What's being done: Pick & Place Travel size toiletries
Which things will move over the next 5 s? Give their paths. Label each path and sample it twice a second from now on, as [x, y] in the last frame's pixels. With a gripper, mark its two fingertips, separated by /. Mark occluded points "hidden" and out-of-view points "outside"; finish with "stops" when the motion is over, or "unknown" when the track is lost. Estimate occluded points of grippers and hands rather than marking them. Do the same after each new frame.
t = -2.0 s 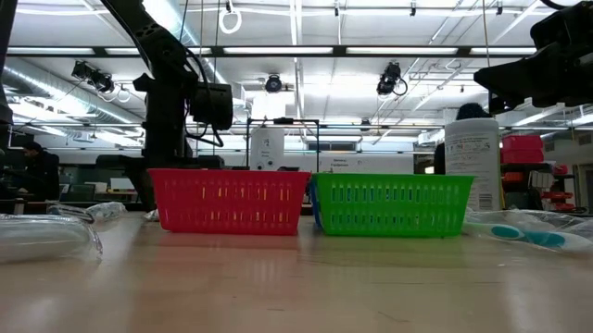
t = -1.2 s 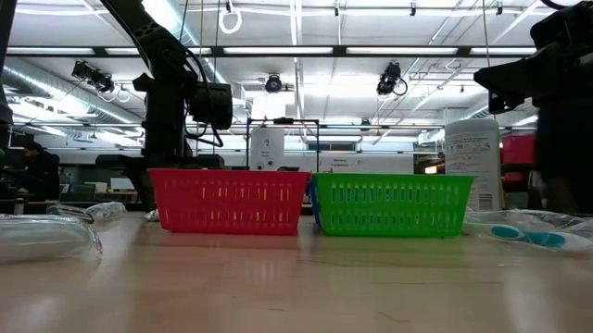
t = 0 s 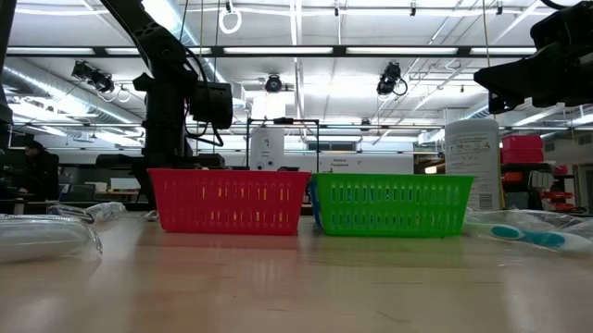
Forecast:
small clear plastic packet: [159, 216] [163, 201] [167, 186] [170, 171] [197, 154] [226, 134] [242, 144] [248, 172] hidden hidden hidden
robot's left gripper: [159, 218]/[169, 218] [159, 218]/[169, 218] [165, 197]/[174, 196] [175, 175]/[183, 173] [201, 161]/[208, 157] [240, 126]/[244, 121] [254, 144]/[257, 141] [255, 174]/[257, 171] [255, 178]/[257, 175] [254, 179]/[258, 175] [254, 174]/[261, 163]

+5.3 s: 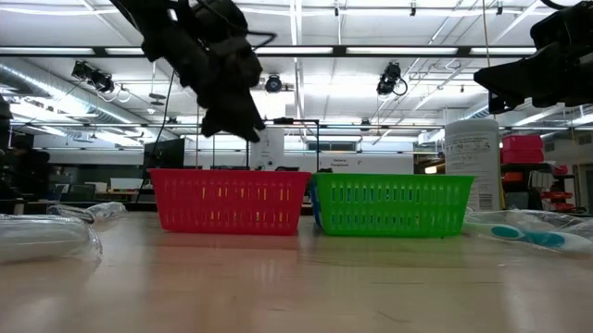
robot's left gripper: [259, 140]/[263, 128] [242, 106]/[244, 101] [193, 136]/[193, 136] [159, 155]/[164, 155] [97, 179]/[113, 180] [111, 187]/[138, 187] [101, 198]/[128, 201] [101, 214]/[128, 215] [103, 217]/[130, 217] [107, 217]/[134, 216] [110, 217]/[134, 216]

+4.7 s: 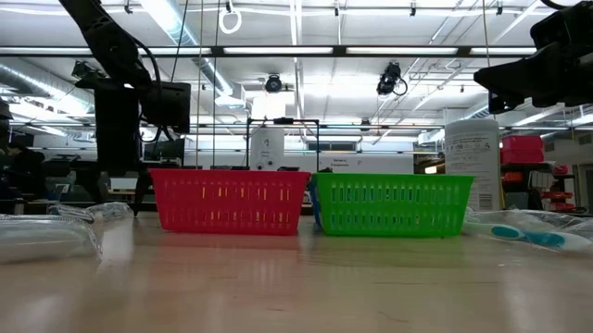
plastic-wrapped blue and white toothbrush: [99, 213] [96, 213] [95, 212] [94, 212] [107, 196] [132, 176] [173, 152] [214, 127] [244, 116] [272, 109] [299, 102]
robot's left gripper: [109, 217]/[136, 216] [112, 217]/[131, 216] [116, 217]/[129, 216] [116, 216]/[129, 217] [136, 202]/[147, 202] [157, 177]/[168, 177] [217, 144]/[224, 141] [262, 116]/[267, 110] [274, 102]/[279, 95] [307, 88]/[312, 81] [328, 86]/[333, 79]

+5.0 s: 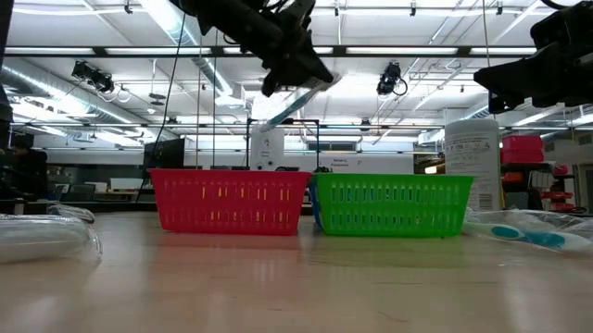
plastic-wrapped blue and white toothbrush: [299, 102] [319, 92] [339, 82] [350, 104] [355, 131] [359, 147] [361, 151] [361, 152] hidden hidden hidden
robot's left gripper: [328, 86]/[333, 79] [339, 66]/[343, 58] [356, 56]/[361, 48] [376, 73]/[381, 65] [385, 111]/[391, 104] [386, 131]/[393, 124] [385, 138]/[392, 131] [382, 141]/[392, 131] [377, 146]/[392, 133] [378, 127]/[385, 119] [368, 103]/[369, 102]

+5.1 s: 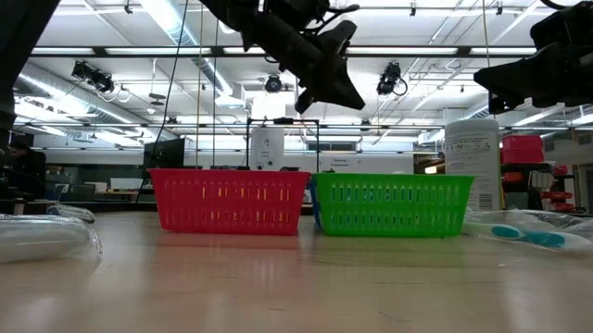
robot's left gripper: [364, 105]/[364, 105] [335, 101]/[336, 100] [277, 98]/[277, 98] [228, 110]/[228, 109] [164, 130]/[164, 130] [123, 142]/[120, 141] [85, 166]/[75, 164] [67, 164]/[56, 162] [59, 185]/[21, 182] [53, 200]/[11, 199] [57, 226]/[16, 229]

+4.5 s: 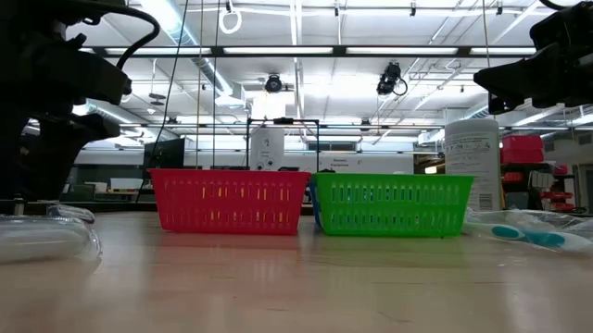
dark disposable razor with clear cap: [48, 221] [48, 221] [48, 221] [48, 221] [48, 221] [46, 221] [44, 221] [32, 200] [32, 166] [73, 133] [147, 114]
robot's left gripper: [53, 200]/[11, 199] [57, 226]/[16, 229] [58, 226]/[17, 230] [50, 233]/[9, 236] [43, 234]/[21, 236] [38, 235]/[23, 236] [35, 235]/[23, 236] [14, 210]/[2, 209] [23, 190]/[12, 188] [102, 132]/[93, 129] [167, 123]/[162, 120]

